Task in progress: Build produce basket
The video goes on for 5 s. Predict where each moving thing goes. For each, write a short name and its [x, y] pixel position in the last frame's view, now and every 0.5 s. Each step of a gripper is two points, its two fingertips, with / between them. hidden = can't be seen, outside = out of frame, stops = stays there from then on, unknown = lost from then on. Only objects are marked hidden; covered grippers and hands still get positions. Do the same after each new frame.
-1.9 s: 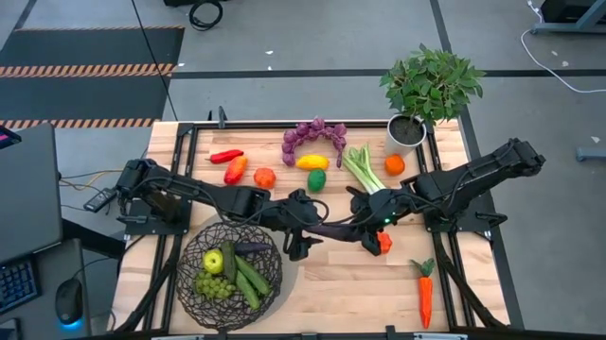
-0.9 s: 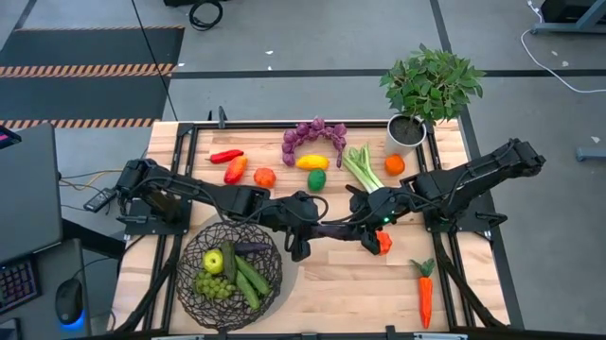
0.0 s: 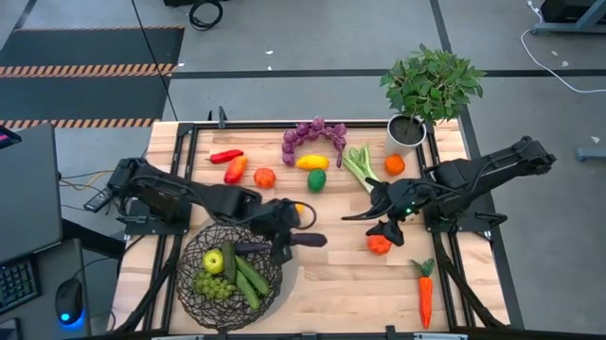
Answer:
long purple eggplant: [300, 239] [269, 252] [244, 263] stops
orange bell pepper: [380, 243] [380, 243] [380, 243] [380, 243] [380, 243] [380, 243] [379, 243] [377, 243] [371, 241] [364, 241] [353, 245]
robot's left gripper: [293, 239]/[295, 245] [257, 253]/[259, 260] [235, 252]/[239, 264] [248, 235]/[257, 251] [301, 200]/[308, 213] [305, 192]/[313, 205] [303, 199]/[314, 214] stops
robot's right gripper: [367, 234]/[367, 219] [366, 229]/[366, 212] [365, 227]/[367, 211] [365, 227]/[370, 214] [381, 237]/[389, 224] [379, 246]/[393, 233] [381, 249]/[393, 233] [378, 246]/[388, 230] [374, 253]/[382, 236] [373, 251]/[378, 241] [366, 253]/[367, 248]

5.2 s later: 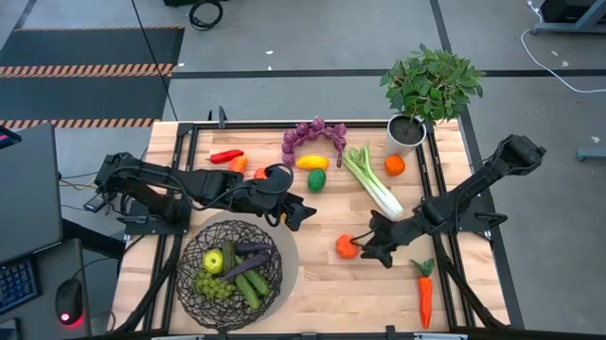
orange bell pepper: [347, 246] [347, 246] [348, 246] [348, 247] [348, 247] [342, 249] [330, 251] [303, 237] [291, 233] stops
robot's left gripper: [304, 199]/[316, 210] [304, 200]/[316, 211] [302, 207]/[315, 218] [302, 209]/[314, 218] [302, 209]/[314, 218] [301, 215]/[313, 225] [300, 212]/[311, 226] [287, 201]/[292, 221] [285, 219]/[280, 243] [286, 216]/[280, 241] [291, 218]/[284, 249]
robot's right gripper: [360, 256]/[362, 249] [349, 254]/[344, 234] [343, 232]/[339, 223] [351, 250]/[347, 226] [354, 259]/[350, 235] [344, 262]/[344, 239] [332, 263]/[333, 242] [305, 249]/[306, 227] [295, 246]/[297, 229] [292, 245]/[292, 232] [291, 241]/[290, 229]

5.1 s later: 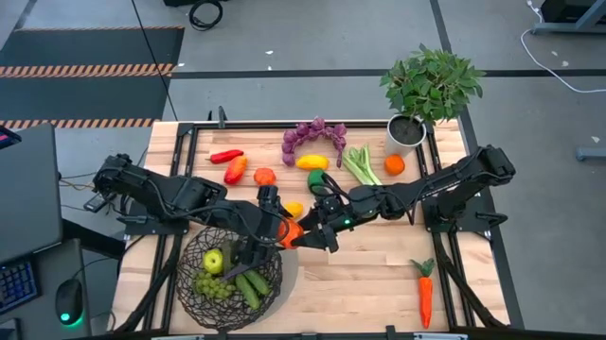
orange bell pepper: [289, 233] [284, 234] [265, 244] [245, 270] [245, 290] [242, 296] [238, 302] stops
carrot with green top: [425, 293] [425, 293] [425, 293] [425, 293] [425, 293] [425, 293] [425, 293] [425, 293] [423, 294] [420, 296] [412, 297]
robot's left gripper: [292, 217]/[285, 249] [291, 219]/[286, 248] [261, 226]/[263, 250] [234, 256]/[235, 283] [230, 269]/[238, 294] [279, 231]/[287, 256] [310, 208]/[317, 232] [313, 223]/[317, 250] [310, 233]/[313, 261] [310, 232]/[316, 255] [310, 225]/[321, 243]
robot's right gripper: [291, 240]/[290, 228] [293, 245]/[291, 231] [314, 261]/[313, 244] [336, 264]/[332, 244] [376, 255]/[371, 233] [402, 250]/[413, 231] [415, 278]/[433, 263] [415, 300]/[437, 288] [412, 300]/[434, 290] [408, 300]/[424, 286] [410, 296]/[416, 286]

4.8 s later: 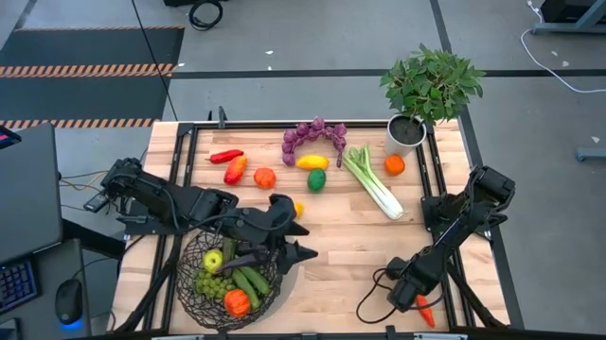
carrot with green top: [419, 297] [403, 298] [370, 290] [328, 244] [308, 204] [307, 195] [305, 187] [306, 184] [292, 185] [259, 218] [252, 242]
robot's left gripper: [310, 231]/[318, 252] [310, 226]/[323, 240] [316, 224]/[323, 242] [287, 192]/[288, 214] [287, 188]/[294, 207] [304, 187]/[316, 207] [308, 184]/[320, 197] [311, 191]/[315, 195] [292, 196]/[297, 201] [255, 229]/[260, 235] [234, 245]/[241, 253]
robot's right gripper: [408, 297]/[419, 285] [406, 297]/[410, 290] [365, 296]/[369, 289] [314, 241]/[320, 234] [298, 189]/[303, 182] [293, 182]/[297, 175] [293, 189]/[297, 181] [297, 182]/[303, 172] [306, 174]/[312, 163] [324, 178]/[331, 165] [324, 180]/[332, 169]

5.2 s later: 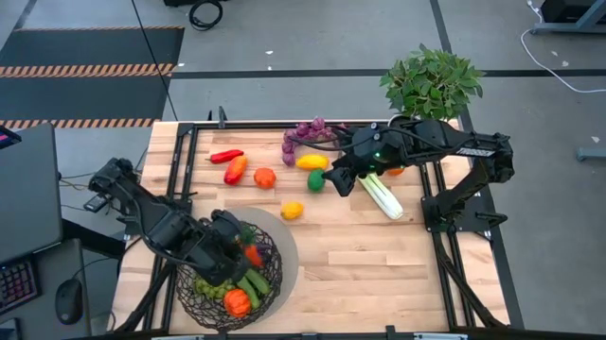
yellow lemon: [292, 211] [292, 211] [292, 211] [292, 211] [291, 211] [290, 211] [286, 212] [281, 219] [276, 226] [267, 244] [257, 269]
robot's left gripper: [236, 247]/[244, 255] [229, 260]/[241, 273] [249, 210]/[262, 221] [283, 194]/[291, 206] [287, 194]/[291, 209] [292, 198]/[295, 214] [287, 203]/[291, 219] [278, 201]/[281, 212] [282, 205]/[290, 217] [256, 245]/[265, 259] [259, 253]/[267, 269]
robot's right gripper: [323, 176]/[333, 166] [324, 175]/[333, 163] [333, 179]/[342, 165] [359, 192]/[367, 172] [355, 190]/[373, 173] [353, 199]/[373, 186] [357, 207]/[375, 191] [357, 201]/[372, 180] [363, 199]/[376, 178] [385, 200]/[397, 180] [393, 210]/[408, 194]

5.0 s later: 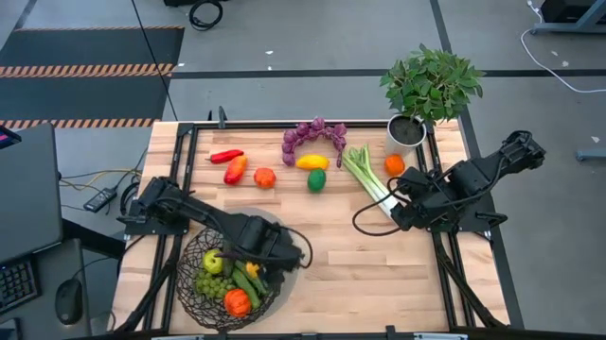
green lime: [316, 180] [316, 180] [316, 180] [316, 180] [316, 180] [316, 180] [316, 181] [316, 184] [316, 186] [324, 186] [336, 183]
robot's left gripper: [259, 253]/[267, 269] [258, 232]/[263, 254] [292, 196]/[299, 217] [292, 169]/[298, 188] [279, 178]/[284, 195] [253, 173]/[262, 187] [253, 170]/[267, 176] [260, 166]/[273, 173] [250, 171]/[262, 181] stops
robot's right gripper: [393, 210]/[408, 194] [393, 214]/[411, 203] [390, 215]/[409, 206] [384, 219]/[403, 209] [372, 227]/[392, 219] [349, 229]/[367, 218] [319, 188]/[336, 180] [305, 180]/[323, 176] [297, 178]/[317, 177] [296, 181]/[315, 183] [315, 174]/[335, 174]

